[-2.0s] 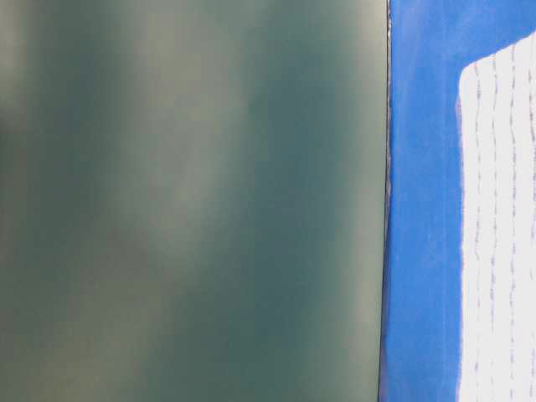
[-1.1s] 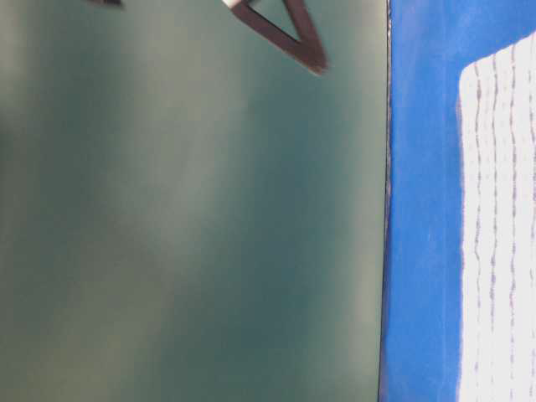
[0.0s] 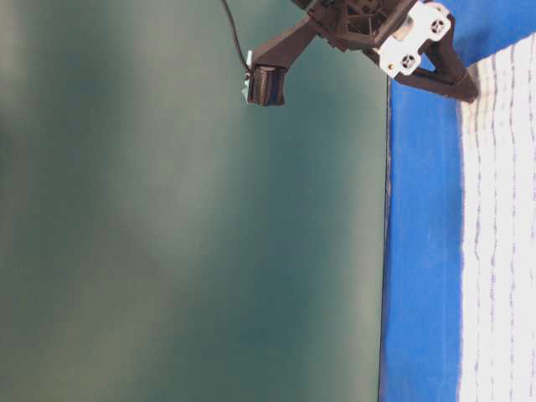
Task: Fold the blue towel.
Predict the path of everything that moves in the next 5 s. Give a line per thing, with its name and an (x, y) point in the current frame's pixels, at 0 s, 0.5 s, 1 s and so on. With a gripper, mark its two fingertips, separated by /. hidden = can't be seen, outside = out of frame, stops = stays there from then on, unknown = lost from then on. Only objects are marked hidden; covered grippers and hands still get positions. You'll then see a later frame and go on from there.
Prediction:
white towel with blue stripes: (502, 230) (502, 230) (498, 226) (484, 225) (504, 210) (513, 193) (531, 160) hidden hidden hidden hidden
right gripper: (473, 100)/(477, 95) (463, 110)/(466, 107) (452, 95)/(454, 91) (436, 91)/(439, 87) (467, 44)/(470, 40) (502, 16)/(505, 11) (534, 10)/(534, 6) (520, 40)/(524, 32) (501, 62)/(510, 50) (529, 63)/(534, 55) (534, 60)/(534, 54)

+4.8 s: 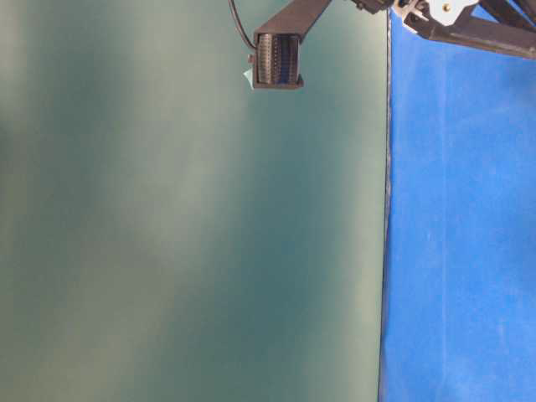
white towel with blue stripes: hidden hidden (492, 197) (446, 201) (430, 205) (411, 239) (404, 225) (415, 168) (440, 101) (459, 115) (470, 163)
right gripper: (534, 60)/(534, 52) (534, 60)/(534, 56) (469, 60)/(472, 55) (356, 55)/(360, 50) (308, 65)/(312, 60) (276, 105)/(280, 101) (255, 164)/(259, 160) (252, 181)/(255, 178) (278, 146)/(281, 143) (311, 155)/(314, 152) (327, 188)/(331, 185)
left gripper: outside outside outside outside outside outside outside (379, 141)/(370, 135) (440, 37)/(429, 32) (513, 77)/(506, 75) (534, 197)/(534, 192)

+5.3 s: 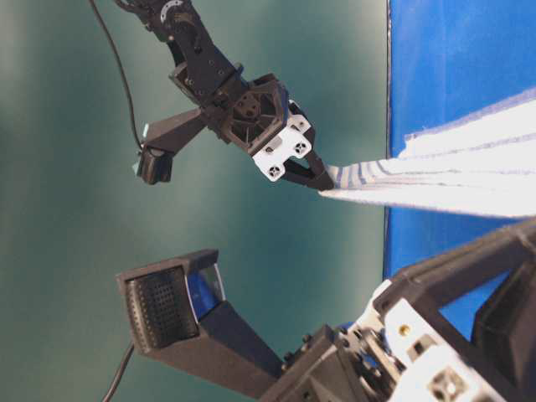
white towel with blue stripes: (471, 168) (473, 177) (475, 186) (477, 196) (477, 196) (477, 196) (477, 196) (477, 196) (477, 196) (459, 193) (454, 193)
right gripper: (329, 189)/(332, 186) (291, 154)/(296, 151) (252, 119)/(259, 115) (214, 83)/(222, 80) (286, 108)/(292, 105) (359, 134)/(364, 130) (406, 147)/(413, 141) (417, 151)/(420, 146) (417, 147)/(420, 144) (381, 140)/(384, 136) (390, 131)/(394, 127)
left gripper: (534, 216)/(534, 211) (424, 269)/(421, 263) (312, 321)/(305, 316) (200, 374)/(190, 368) (273, 314)/(266, 309) (349, 253)/(344, 248) (401, 225)/(396, 221) (418, 232)/(414, 228) (418, 232)/(413, 228) (378, 234)/(373, 230) (367, 248)/(361, 244)

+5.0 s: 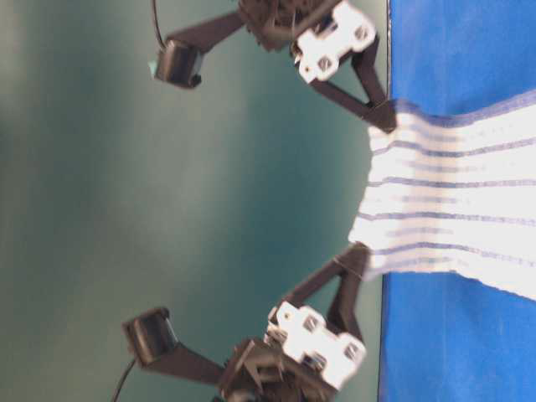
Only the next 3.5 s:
white towel with blue stripes: (454, 193) (477, 191) (511, 198) stops
right gripper: (390, 131)/(394, 127) (445, 108)/(450, 103) (513, 113)/(519, 107) (534, 114)/(534, 103) (471, 98)/(474, 82) (309, 51)/(320, 38) outside outside
left gripper: (367, 248)/(361, 244) (449, 274)/(440, 268) (516, 302)/(505, 295) (534, 299)/(534, 289) (534, 301)/(534, 286) outside outside outside

